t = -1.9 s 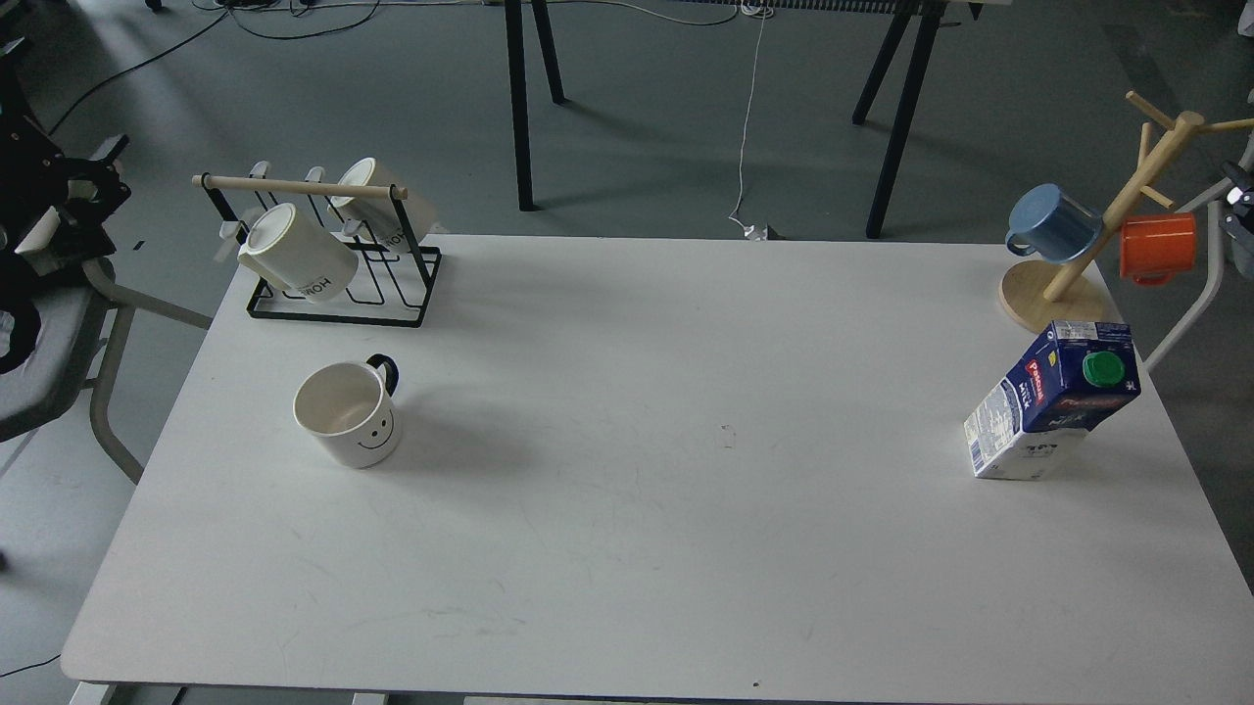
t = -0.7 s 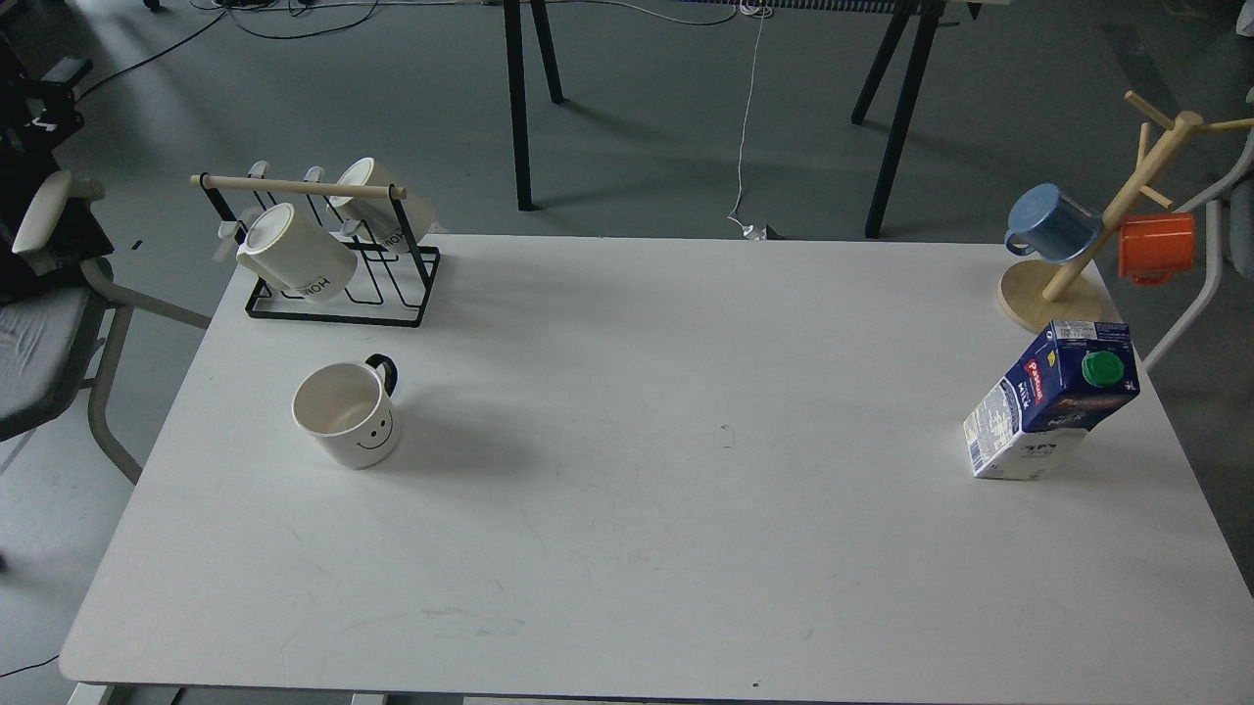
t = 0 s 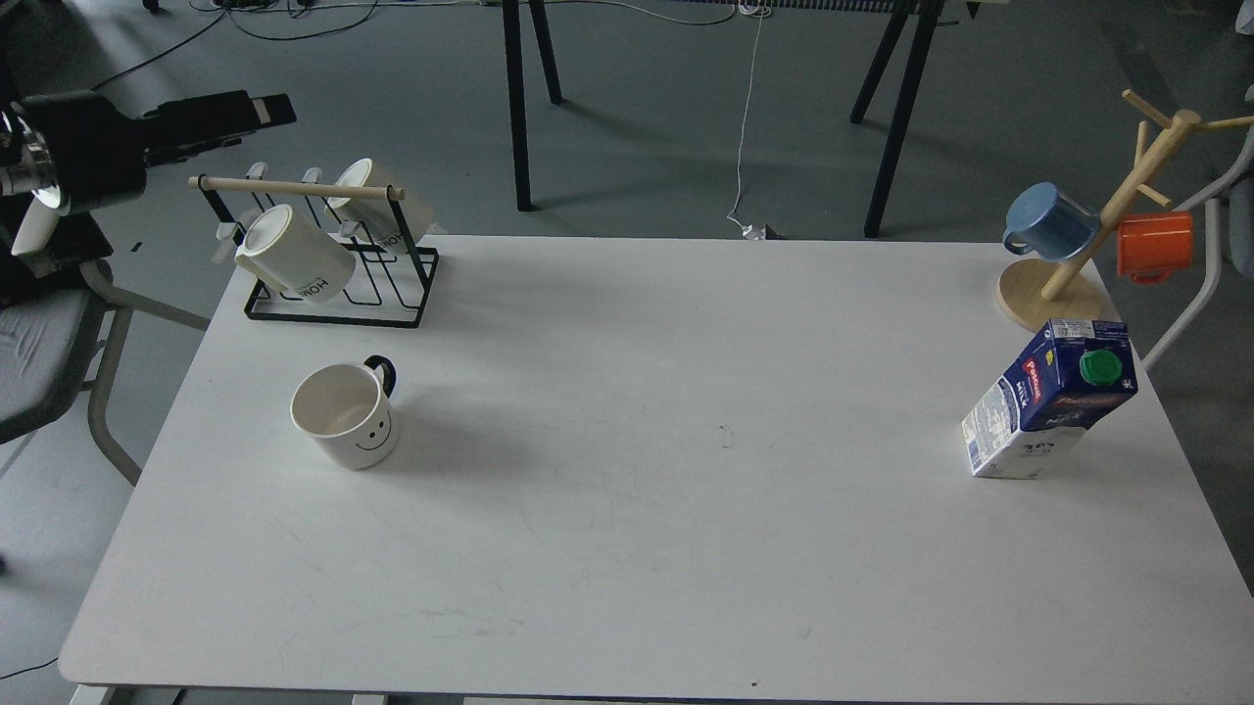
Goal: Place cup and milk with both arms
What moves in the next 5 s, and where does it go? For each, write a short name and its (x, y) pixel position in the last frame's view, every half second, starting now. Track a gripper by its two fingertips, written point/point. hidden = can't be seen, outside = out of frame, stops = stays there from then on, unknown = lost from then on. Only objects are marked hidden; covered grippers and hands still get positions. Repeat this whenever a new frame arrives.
white smiley mug with black handle: (349, 413) (349, 413) (349, 413) (349, 413) (349, 413) (349, 413) (349, 413) (352, 419) (478, 345) (640, 436) (652, 475)
robot's left gripper: (293, 135)/(236, 149) (284, 323)/(217, 300) (330, 356)/(268, 330) (341, 376)/(280, 352) (349, 387)/(287, 366) (339, 400)/(284, 385) (327, 397)/(322, 396) (324, 407)/(323, 406) (440, 314)/(439, 313) (625, 409)/(623, 408) (638, 447)/(632, 442)

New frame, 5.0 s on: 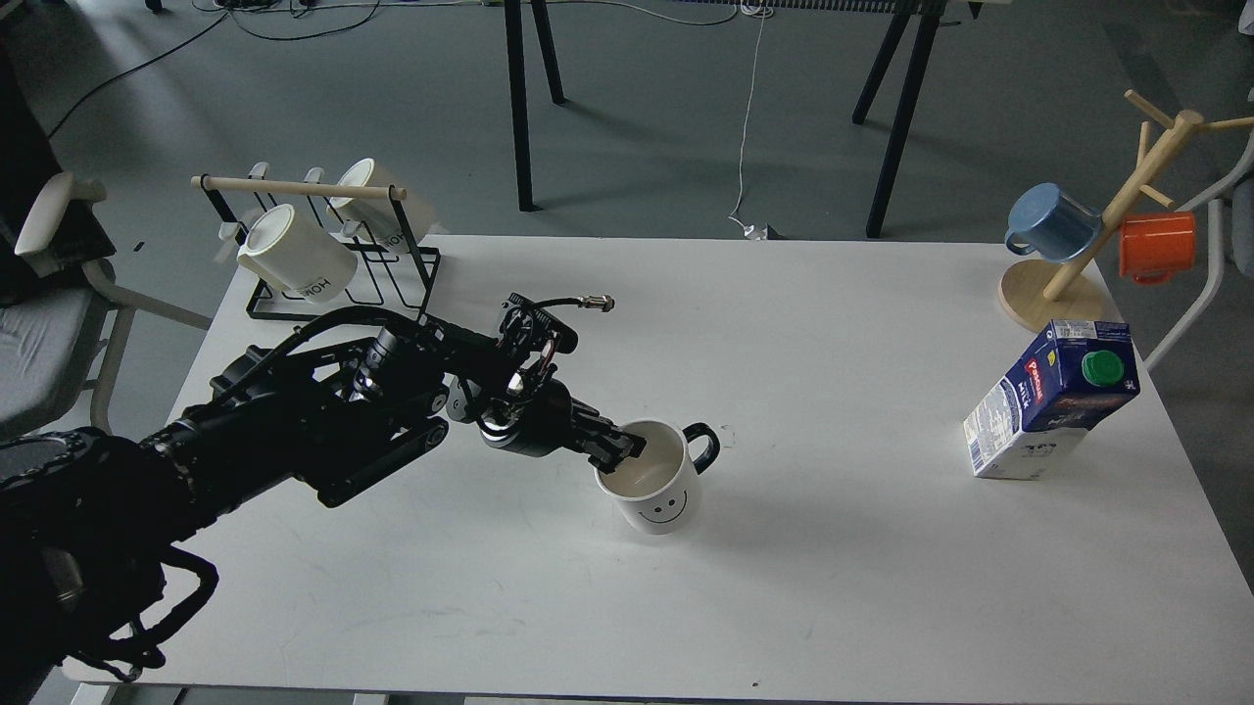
robot's left gripper: (639, 448)/(632, 443) (638, 461)/(598, 431) (554, 280)/(517, 306) (323, 139)/(327, 207) (329, 198)/(331, 264) (353, 221)/(354, 285) (356, 243)/(356, 307) (353, 261)/(352, 325) (350, 270)/(348, 333) (350, 281)/(348, 344) (353, 288)/(350, 351)
robot's right gripper: outside outside outside outside outside/(1223, 445) (1159, 525)/(1074, 525) (1131, 479)/(1047, 483) (1108, 439)/(1025, 450) (1107, 427)/(1023, 438) (1100, 413)/(1016, 423) (1093, 400)/(1011, 409)

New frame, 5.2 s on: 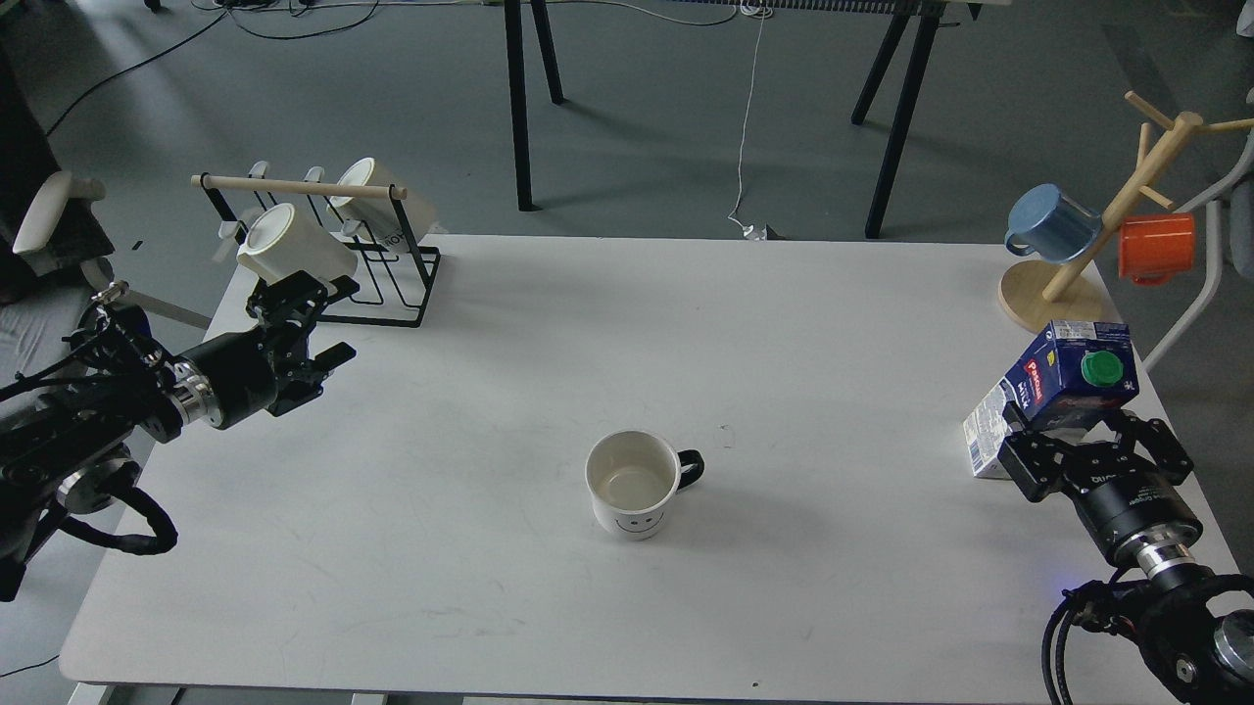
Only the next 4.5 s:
blue and white milk carton: (1048, 400) (980, 401) (893, 403) (806, 405) (775, 423) (755, 435) stops
robot's right gripper: (1085, 398)/(1011, 406) (1062, 395)/(1020, 400) (1005, 361)/(964, 372) (834, 404)/(798, 422) (795, 426)/(758, 445) (804, 430)/(735, 469) (813, 448)/(743, 490) (942, 474)/(863, 518) (1181, 226)/(1076, 284) unknown

